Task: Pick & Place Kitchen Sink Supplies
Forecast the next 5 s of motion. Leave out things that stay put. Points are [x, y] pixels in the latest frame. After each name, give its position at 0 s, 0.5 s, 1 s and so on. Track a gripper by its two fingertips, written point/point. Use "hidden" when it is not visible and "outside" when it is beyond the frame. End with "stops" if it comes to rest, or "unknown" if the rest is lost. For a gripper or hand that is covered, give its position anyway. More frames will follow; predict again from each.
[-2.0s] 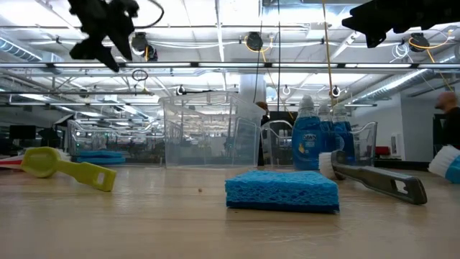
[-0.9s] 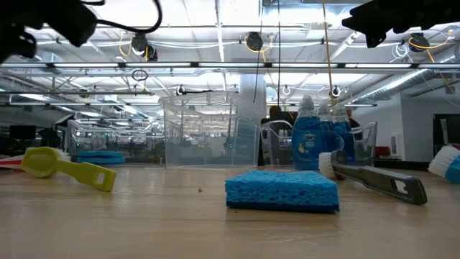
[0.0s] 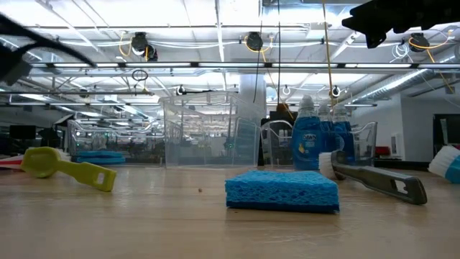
blue sponge: hidden hidden hidden hidden hidden hidden [45, 45] hidden hidden hidden [201, 13]
robot's left gripper: outside outside outside outside outside outside [51, 88]/[51, 87] outside outside outside [193, 10]/[193, 10]

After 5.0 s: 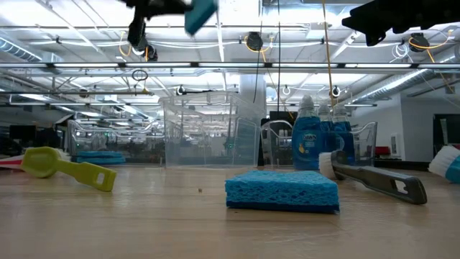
blue sponge: [201, 13] [181, 47] [161, 76] [142, 104] [134, 122] [126, 140] [129, 142] [131, 146] [130, 150] [129, 150] [128, 156]
robot's left gripper: [193, 10]/[193, 10] [173, 47]/[173, 47] [153, 74]/[153, 74] [139, 98]/[139, 98] [138, 121]/[138, 121] [128, 132]/[128, 132] [129, 139]/[129, 139] [131, 138]/[131, 138] [132, 142]/[132, 142] stops

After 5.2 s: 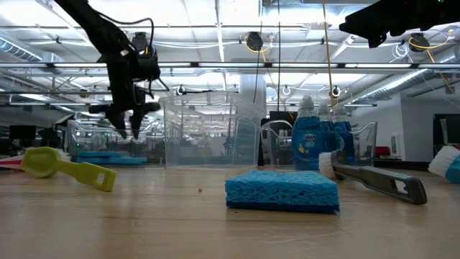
blue sponge: [282, 191] [282, 191] [282, 191] [282, 191] [282, 191] [282, 191] [282, 191] [284, 191] [285, 188] [285, 158] [256, 107]
robot's left gripper: [128, 139]/[138, 139] [151, 72]/[163, 63] [177, 25]/[187, 3] [204, 16]/outside [232, 52]/[255, 14] [247, 115]/[282, 89] [239, 158]/[277, 139] [240, 202]/[284, 185] [247, 204]/[262, 199] [255, 185]/[255, 185] [265, 48]/[265, 47]

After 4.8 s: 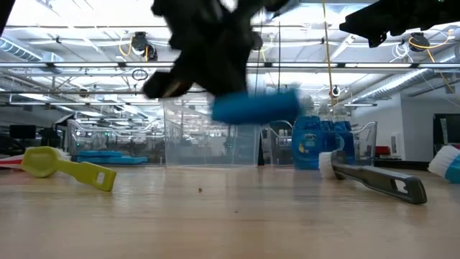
blue sponge: [256, 107] hidden hidden hidden hidden [180, 20] [164, 39] [149, 58] [141, 81] [144, 108] [144, 133]
robot's left gripper: [253, 117]/[254, 117] outside outside outside outside [186, 40]/[186, 39] [118, 67]/[118, 67] [120, 60]/[120, 60] [133, 79]/[133, 79] [142, 112]/[142, 112] [142, 131]/[142, 131]

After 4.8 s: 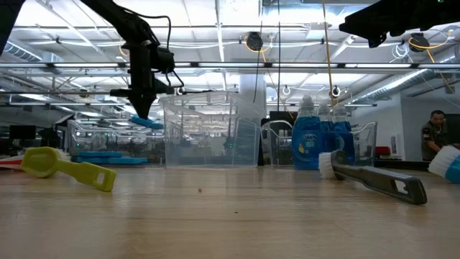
blue sponge: [147, 123] [141, 146] [134, 153] stops
robot's left gripper: [144, 122]/[144, 122] [137, 145]/[137, 145] [129, 151]/[129, 151] [127, 150]/[132, 151] [130, 114]/[144, 111] [131, 80]/[146, 69] [96, 87]/[117, 80] [51, 99]/[74, 104] outside/[13, 156] outside/[21, 156] outside/[21, 156]

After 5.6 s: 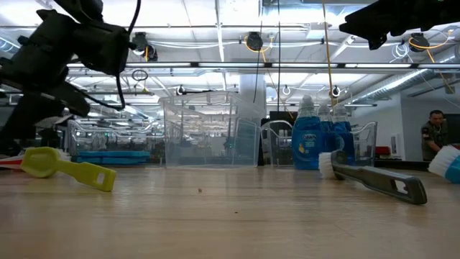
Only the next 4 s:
red and white dish brush: [14, 162] [14, 162] [12, 158] [9, 158] [7, 159] [8, 158] [15, 158] [25, 160] [30, 139]
lime green dish brush: [67, 168] [67, 168] [67, 168] [67, 168] [67, 168] [67, 168] [67, 168] [67, 168] [86, 170]
robot's left gripper: outside outside outside outside outside outside outside outside/[1, 175] outside/[1, 146]

